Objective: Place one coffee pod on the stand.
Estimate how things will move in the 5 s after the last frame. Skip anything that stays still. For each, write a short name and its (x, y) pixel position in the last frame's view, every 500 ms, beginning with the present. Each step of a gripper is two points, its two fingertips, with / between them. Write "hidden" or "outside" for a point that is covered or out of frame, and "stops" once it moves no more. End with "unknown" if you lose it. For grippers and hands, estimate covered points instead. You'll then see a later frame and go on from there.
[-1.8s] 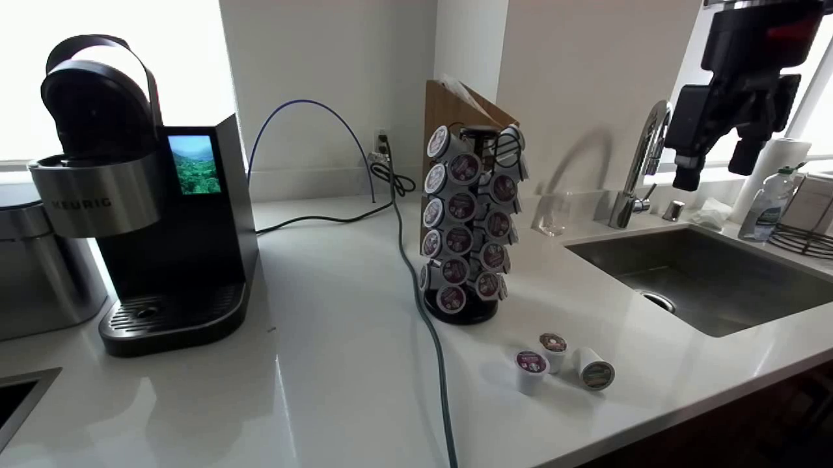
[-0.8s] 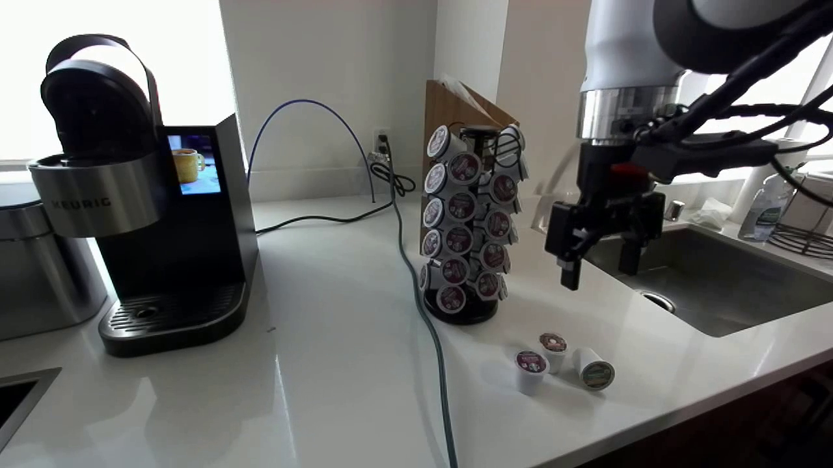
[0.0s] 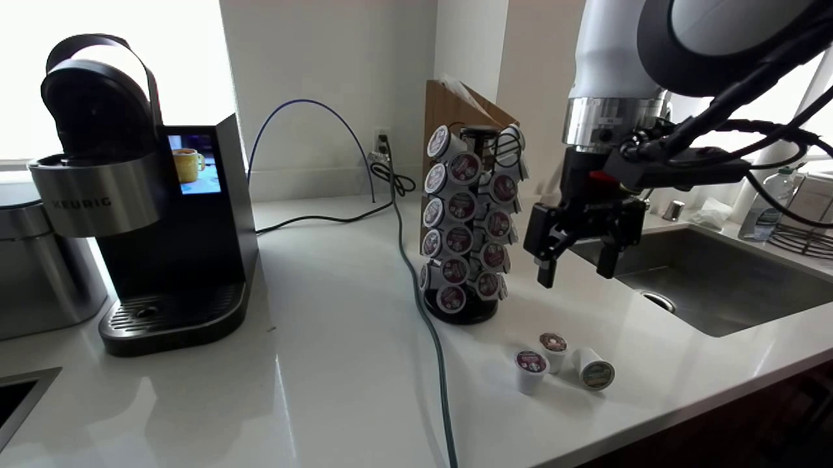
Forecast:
white coffee pod with purple lid: (530, 372) (530, 372) (530, 372) (530, 372) (530, 372) (529, 372) (527, 372) (522, 371) (517, 369) (516, 345) (517, 308)
gripper: (601, 276)/(547, 285) (570, 309)/(509, 306) (586, 341)/(521, 336) (587, 338)/(521, 329) (585, 352)/(520, 341) (572, 358)/(511, 348) (554, 369)/(493, 360) (541, 371)/(490, 363) (537, 370)/(489, 363) (531, 369)/(494, 363) (518, 356)/(482, 352)

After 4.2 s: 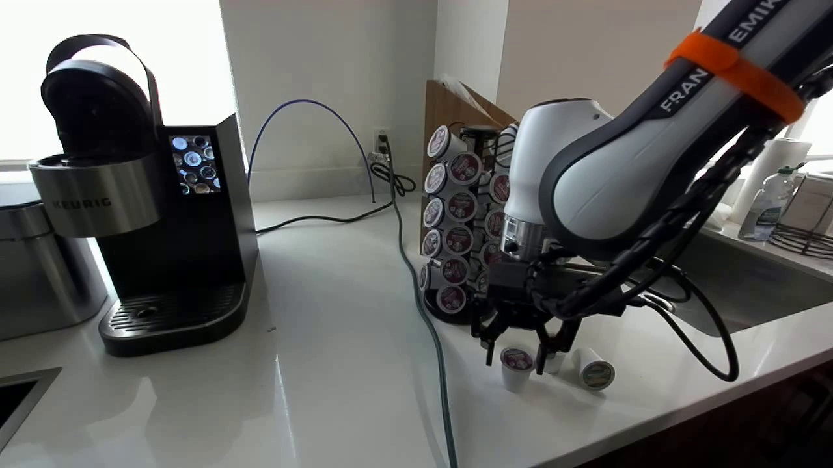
white coffee pod with purple lid: (515, 368) (516, 330) (517, 293) (518, 254) (521, 210) (524, 166) (529, 143) (530, 133) (521, 135) (515, 140) (512, 145)
gripper: (537, 370)/(490, 363) (527, 367)/(491, 362) (516, 335)/(480, 334) (538, 247)/(501, 252) (544, 221)/(506, 226) (542, 156)/(506, 165) (547, 117)/(512, 128) (548, 122)/(516, 136) (535, 125)/(503, 138) (534, 126)/(504, 139) (531, 132)/(502, 146)

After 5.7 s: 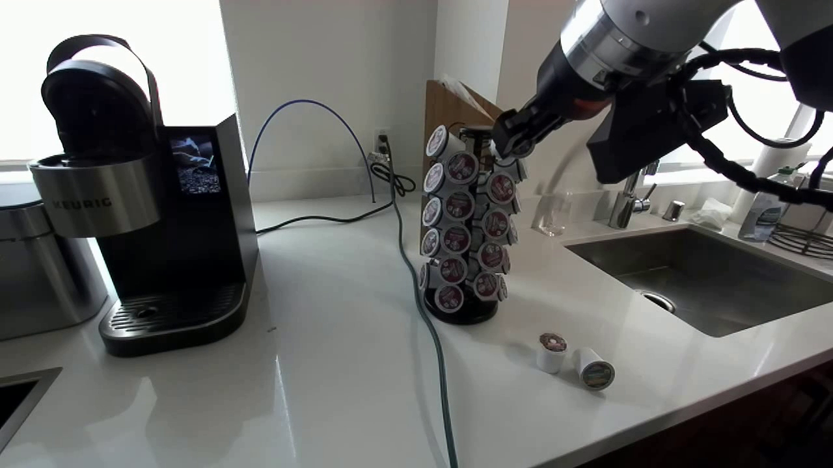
gripper: (529, 136)/(501, 151) (531, 147)/(503, 163) (531, 147)/(503, 162) (529, 142)/(501, 157) (528, 138)/(500, 154) (530, 139)/(503, 154) (528, 144)/(501, 160) (518, 144)/(491, 159) (517, 146)/(490, 160) (518, 146)/(490, 160) (530, 143)/(483, 166)

